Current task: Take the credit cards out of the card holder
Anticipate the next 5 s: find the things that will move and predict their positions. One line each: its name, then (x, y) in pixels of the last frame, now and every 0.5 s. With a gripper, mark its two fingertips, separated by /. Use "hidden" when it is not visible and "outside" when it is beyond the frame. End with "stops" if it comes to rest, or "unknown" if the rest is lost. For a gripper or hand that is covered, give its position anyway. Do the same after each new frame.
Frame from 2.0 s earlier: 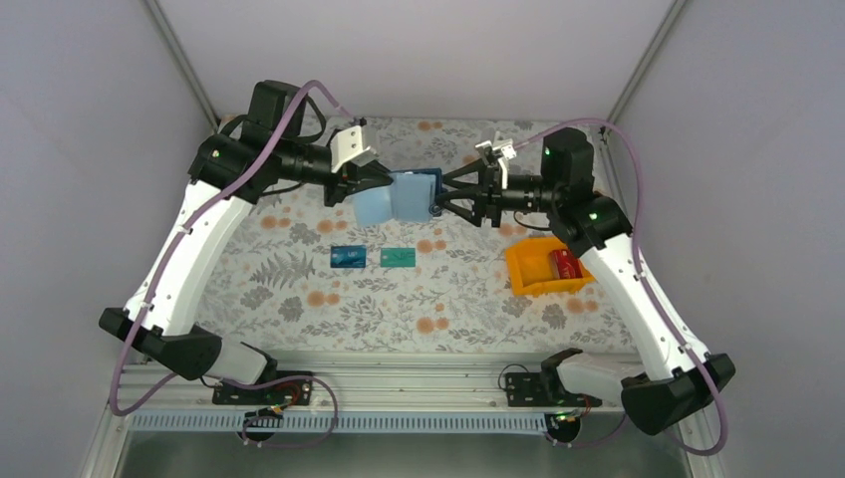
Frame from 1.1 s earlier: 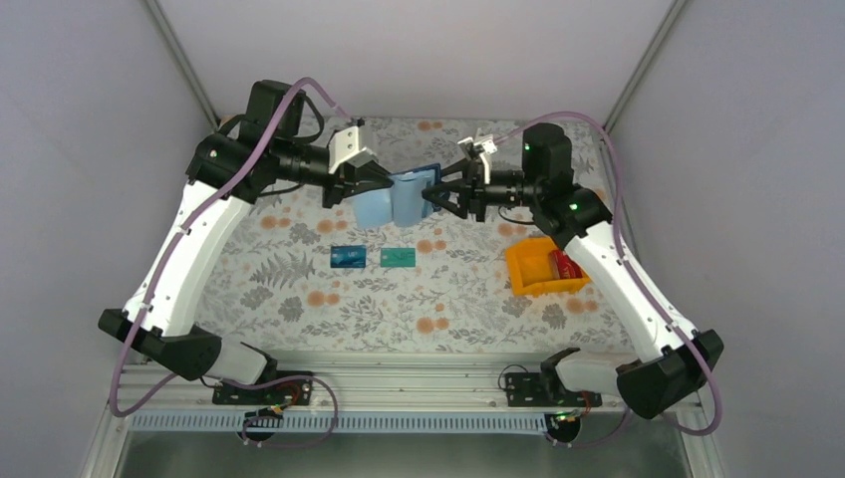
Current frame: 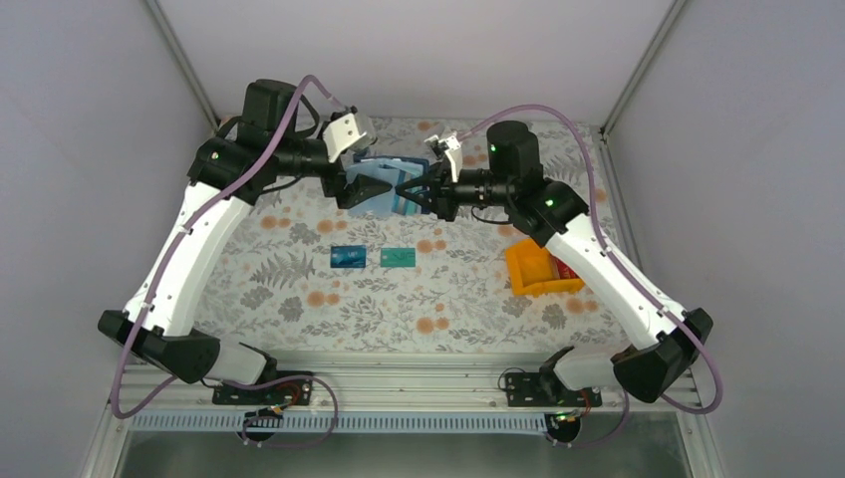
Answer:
blue card holder with clear sleeves: (389, 185) (392, 190) (388, 190) (387, 189) (443, 180) (394, 177) (390, 168) (387, 174) (386, 182) stops
blue credit card with stripe: (408, 191) (411, 195) (407, 194) (405, 193) hidden (399, 179) (387, 170) (392, 178) (392, 187) (395, 194) (392, 195)
robot's left gripper: (375, 140)/(390, 187) (390, 178)/(390, 182) (386, 181)/(386, 185) (384, 173)/(385, 185) (369, 149)/(379, 176) (387, 184)/(389, 195) (386, 179)/(388, 188) (381, 177)/(382, 187) (380, 175)/(380, 186) (377, 177)/(378, 188) (377, 183)/(377, 191)
robot's right gripper: (397, 189)/(399, 187) (403, 193)/(404, 190) (416, 202)/(420, 185) (412, 191)/(413, 188) (457, 181)/(461, 180) (402, 181)/(406, 180) (400, 175)/(402, 172) (403, 183)/(405, 181) (403, 193)/(405, 190) (409, 198)/(410, 194) (408, 199)/(408, 195)

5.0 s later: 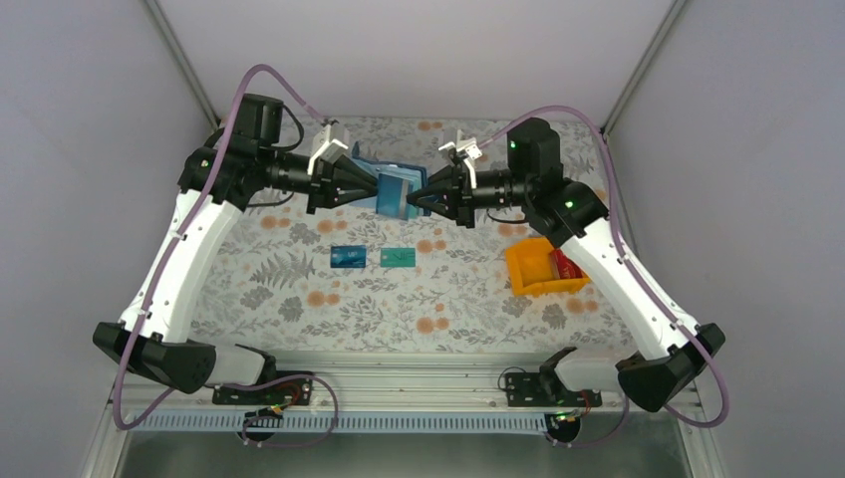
blue card holder with clear sleeves: (387, 185) (386, 180) (384, 176) (383, 176) (383, 178) (387, 178) (388, 179) (388, 180) (407, 167) (407, 195) (391, 227)
blue credit card with stripe: (392, 195) (390, 191) (388, 188) (387, 186) (386, 189) (386, 190) (382, 197) (379, 272) (457, 319) (490, 334) (490, 334)
green credit card: hidden hidden hidden hidden hidden (407, 184) (406, 185) (405, 185) (420, 170) (418, 197) (407, 228)
robot's left gripper: (377, 184)/(377, 192) (377, 184)/(377, 192) (377, 181)/(376, 190) (378, 181)/(375, 197) (376, 186)/(376, 188) (375, 184)/(375, 186) (375, 184)/(374, 190) (373, 189)/(373, 190) (368, 185)/(369, 190) (358, 172)/(372, 208) (368, 196)/(373, 232)
robot's right gripper: (407, 199)/(408, 195) (406, 193)/(407, 189) (403, 183)/(404, 180) (402, 184)/(403, 181) (402, 190)/(404, 181) (406, 195)/(409, 179) (411, 187)/(411, 184) (413, 186)/(414, 183) (439, 167)/(441, 166) (418, 197)/(420, 196) (412, 229)/(412, 227)

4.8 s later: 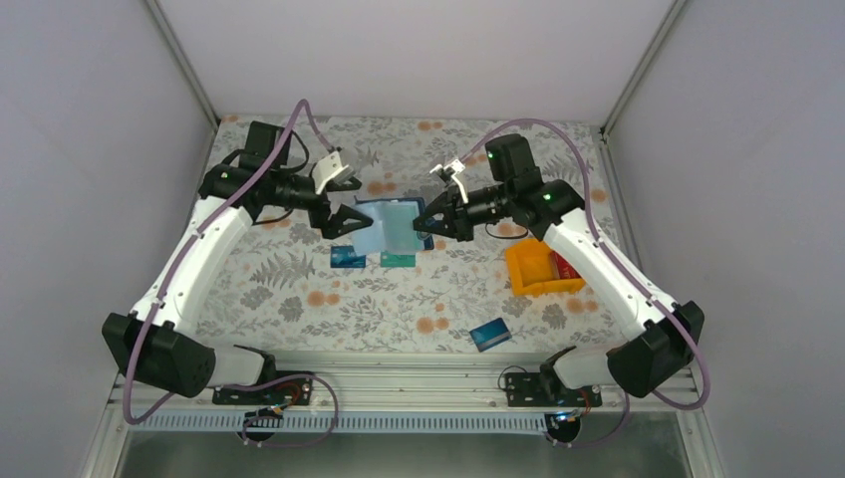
blue card holder with clear sleeves: (391, 226) (392, 228) (379, 215) (366, 202) (365, 202) (363, 201) (362, 200) (362, 201) (356, 199) (317, 171) (308, 168)
blue credit card with stripe: (490, 334) (490, 334) (489, 335) (487, 335) (481, 327) (478, 324) (476, 324) (464, 325) (435, 324) (399, 324) (396, 324)
green credit card: (407, 227) (407, 231) (393, 217) (379, 204) (378, 203) (375, 202) (374, 201) (374, 202) (369, 200) (326, 170) (317, 167)
robot's left gripper: (360, 185)/(371, 222) (374, 224)/(374, 226) (346, 204)/(347, 206) (346, 202)/(347, 204) (347, 203)/(348, 205) (343, 201)/(345, 203) (341, 200)/(343, 202) (342, 200)/(343, 202) (341, 201)/(342, 203) (295, 176)/(297, 178) (287, 175)/(289, 176)
robot's right gripper: (412, 226)/(413, 224) (412, 229)/(414, 223) (449, 279)/(481, 281) (464, 322)/(502, 339) (470, 326)/(500, 342) (448, 296)/(471, 305) (455, 299)/(492, 307) (466, 323)/(495, 332) (430, 323)/(456, 323) (354, 312)/(374, 299) (375, 299)/(393, 278)

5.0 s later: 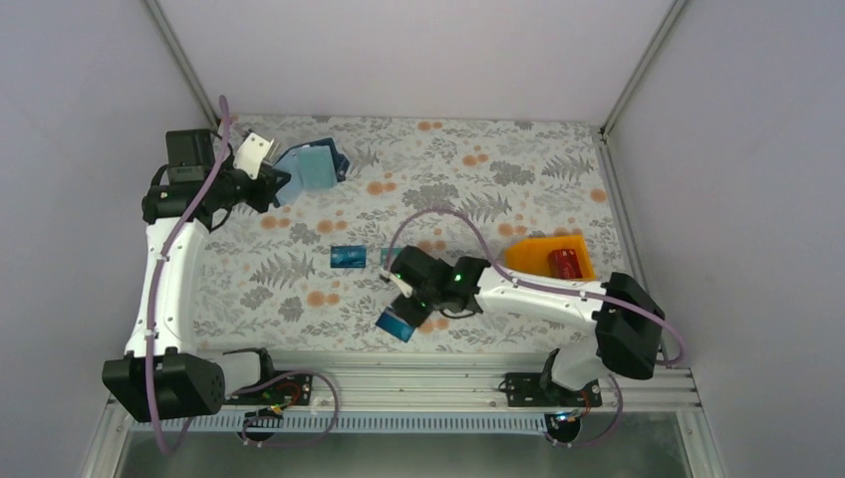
blue card holder with clear sleeves: (308, 168) (303, 166) (301, 166) (301, 167) (311, 174) (319, 181) (321, 188) (320, 192) (319, 196) stops
blue credit card with stripe: (396, 324) (391, 321) (365, 308) (337, 292) stops
green credit card: (317, 166) (313, 165) (311, 165) (311, 166) (323, 173) (332, 181) (335, 188) (335, 190) (335, 193) (337, 196) (341, 197)
robot's left gripper: (286, 174)/(288, 176) (281, 174)/(283, 175) (280, 174)/(282, 175) (279, 173)/(281, 175) (282, 174)/(285, 175) (304, 185)/(305, 187) (305, 189)/(307, 191) (309, 198)/(310, 200) (308, 190)/(316, 213) (311, 195)/(312, 197) (311, 197)/(312, 199)
robot's right gripper: (395, 313)/(408, 298) (419, 338)/(420, 337) (376, 310)/(377, 309) (356, 288)/(357, 286) (344, 301)/(345, 296) (367, 177)/(390, 146) (339, 194)/(352, 176) (339, 200)/(344, 192) (335, 198)/(336, 196) (334, 211)/(336, 202) (348, 198)/(350, 191)

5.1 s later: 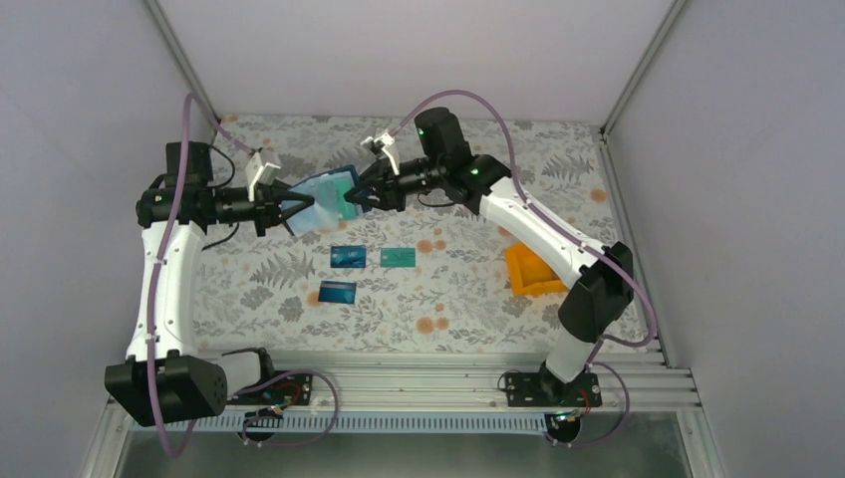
blue card holder with clear sleeves: (323, 198) (361, 170) (345, 172) (329, 176) (312, 179) stops
green credit card: (342, 197) (377, 171) (361, 175) (345, 179) (328, 183) (323, 188) stops
robot's left gripper: (311, 197)/(312, 199) (302, 181)/(313, 199) (307, 186)/(313, 197) (309, 188)/(315, 199) (307, 185)/(312, 194) (312, 197)/(312, 199) stops
robot's right gripper: (346, 197)/(348, 191) (381, 170)/(384, 168) (379, 183)/(382, 181) (337, 188)/(340, 186) (332, 186)/(334, 183) (328, 187)/(329, 185) (343, 195)/(347, 186) (346, 193)/(346, 191) (348, 193)/(348, 191) (352, 194)/(352, 192) (342, 205)/(342, 197)

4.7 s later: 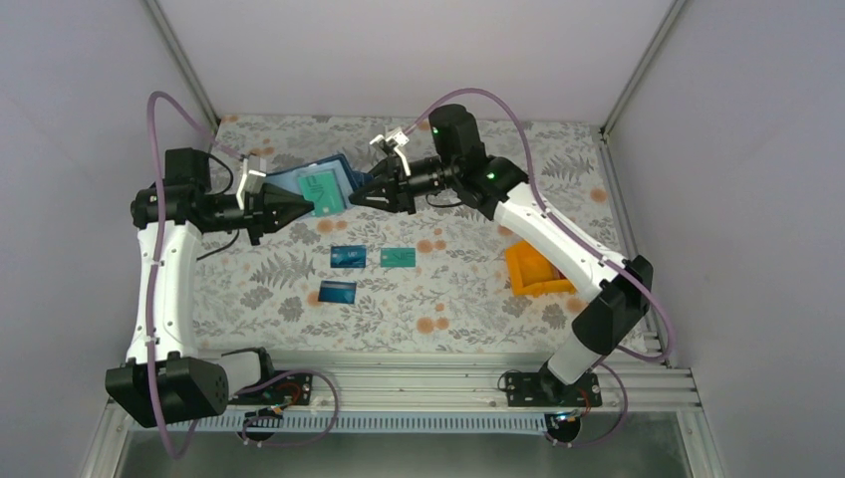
blue card holder with clear sleeves: (312, 186) (309, 184) (308, 184) (306, 184) (303, 182) (302, 182) (308, 181) (327, 178) (366, 196) (395, 298) (413, 327)
robot's left gripper: (312, 203)/(312, 204) (311, 202)/(311, 203) (309, 197)/(310, 202) (307, 198)/(307, 200) (304, 198)/(304, 199) (302, 197)/(303, 198) (302, 197)/(302, 198) (301, 196)/(301, 197) stops
robot's right gripper: (350, 200)/(350, 193) (338, 203)/(338, 201) (339, 201)/(340, 199) (340, 200)/(340, 198) (348, 200)/(348, 195) (348, 199)/(349, 188) (341, 200)/(342, 198) (365, 195)/(365, 194) (392, 214)/(392, 213) (418, 308)/(419, 308) (442, 329)/(456, 330)

